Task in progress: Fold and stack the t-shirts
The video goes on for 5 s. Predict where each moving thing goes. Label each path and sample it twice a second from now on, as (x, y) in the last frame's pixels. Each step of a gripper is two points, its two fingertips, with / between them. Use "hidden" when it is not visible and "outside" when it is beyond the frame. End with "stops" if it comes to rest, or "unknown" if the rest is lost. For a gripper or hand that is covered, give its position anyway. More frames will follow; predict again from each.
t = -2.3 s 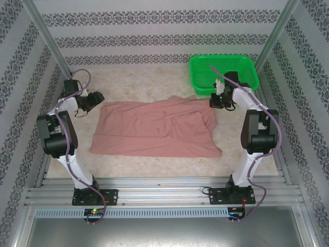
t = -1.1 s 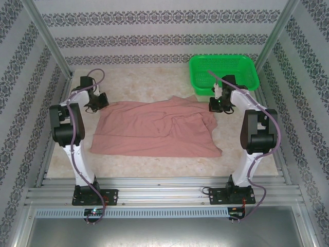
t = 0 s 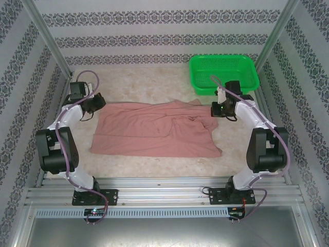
robot's left gripper: (104, 102)/(104, 102) (107, 114)/(107, 114) (106, 123)/(112, 118) (102, 103)/(110, 98) (102, 107)/(109, 102) (102, 109)/(110, 104) (103, 113)/(110, 108) (103, 114)/(110, 109) (102, 115)/(110, 110) (101, 118)/(109, 112) (101, 119)/(108, 114)
robot's right gripper: (213, 113)/(213, 113) (212, 122)/(212, 122) (208, 125)/(218, 127) (199, 100)/(209, 101) (196, 100)/(204, 101) (196, 100)/(205, 101) (197, 101)/(206, 102) (194, 99)/(203, 100) (197, 102)/(204, 103) (197, 103)/(203, 104) (196, 103)/(201, 103)

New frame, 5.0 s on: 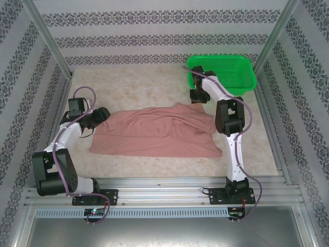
green plastic basket: (222, 75) (221, 74) (221, 74) (223, 76) (225, 78) (229, 80) (234, 81) (237, 79) stops
robot's left gripper: (101, 120)/(108, 114) (100, 120)/(108, 114) (99, 120)/(107, 114) (98, 119)/(106, 113) (98, 117)/(105, 112) (97, 117)/(105, 111) (97, 120)/(105, 114) (97, 119)/(105, 113) (97, 119)/(105, 113) (97, 119)/(105, 114) (93, 112)/(102, 107)
robot's right gripper: (196, 103)/(201, 103) (197, 104)/(202, 104) (199, 105)/(200, 105) (196, 104)/(203, 106) (195, 105)/(202, 106) (198, 106)/(202, 106) (204, 104)/(207, 105) (215, 92)/(220, 93) (198, 97)/(206, 98) (196, 101)/(202, 102) (196, 100)/(202, 102)

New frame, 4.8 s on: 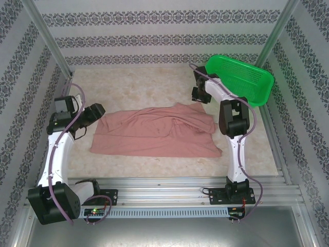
robot's left gripper: (95, 116)/(103, 110) (93, 113)/(102, 108) (93, 117)/(102, 111) (92, 121)/(101, 115) (90, 122)/(100, 116) (91, 123)/(101, 117) (99, 131)/(107, 126) (105, 122)/(110, 117) (108, 122)/(110, 114) (108, 123)/(110, 116) (109, 119)/(109, 118)
robot's right gripper: (197, 100)/(202, 102) (193, 103)/(200, 104) (183, 93)/(190, 93) (194, 103)/(202, 103) (196, 106)/(203, 106) (199, 106)/(199, 106) stops

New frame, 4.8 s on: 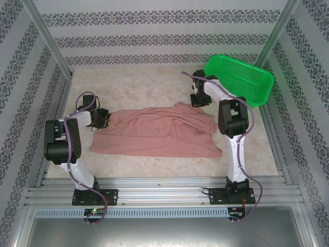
pink t-shirt: (159, 132) (158, 131) (156, 128) (155, 127) (155, 126) (155, 126) (155, 125) (153, 119) (151, 112) (150, 114) (150, 115)
robot's left gripper: (109, 121)/(110, 118) (106, 107)/(106, 107) (103, 92)/(103, 92) (103, 87)/(103, 87) (103, 84)/(103, 84) (104, 85)/(104, 85) (101, 87)/(102, 87) (97, 89)/(97, 89) (94, 77)/(94, 76) (94, 81)/(94, 81) (91, 82)/(91, 82)
robot's right gripper: (198, 106)/(199, 106) (200, 105)/(201, 105) (211, 95)/(211, 95) (212, 91)/(213, 91) (211, 88)/(212, 88) (211, 89)/(211, 89) (210, 89)/(210, 89) (212, 88)/(212, 88) (210, 85)/(210, 85) (206, 90)/(206, 90) (205, 96)/(205, 96)

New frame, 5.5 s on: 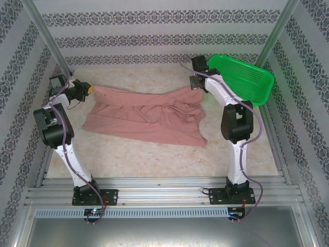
pink t-shirt: (149, 116) (146, 113) (144, 112) (144, 112) (142, 113) (133, 123) (129, 132) stops
robot's left gripper: (92, 87)/(92, 86) (90, 82)/(90, 81) (87, 83)/(87, 73) (102, 95)/(104, 91) (99, 122)/(101, 118) (92, 135)/(94, 131) (85, 147)/(89, 138) (81, 123)/(87, 113) (83, 129)/(89, 118) (83, 129)/(89, 119) (86, 135)/(93, 125)
robot's right gripper: (200, 83)/(200, 83) (198, 79)/(199, 79) (195, 77)/(205, 78) (180, 108)/(187, 110) (175, 124)/(181, 125) (173, 144)/(178, 145) (170, 152)/(177, 153) (161, 137)/(166, 137) (167, 130)/(172, 131) (168, 129)/(169, 130) (166, 127)/(173, 129)

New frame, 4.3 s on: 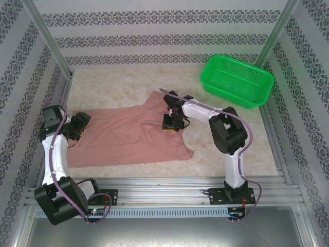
robot's left gripper: (83, 129)/(89, 119) (83, 132)/(90, 122) (97, 138)/(106, 130) (105, 147)/(114, 139) (107, 150)/(117, 143) (108, 158)/(118, 151) (105, 162)/(115, 154) (105, 162)/(115, 154) (103, 145)/(113, 136) (92, 125)/(106, 117) (83, 118)/(100, 110)
robot's right gripper: (166, 129)/(170, 130) (169, 128)/(172, 128) (166, 127)/(172, 130) (166, 131)/(172, 134) (166, 130)/(170, 133) (169, 128)/(169, 128) (172, 120)/(172, 120) (168, 111)/(172, 116) (150, 132)/(156, 134) (151, 136)/(158, 133) (149, 136)/(155, 132)

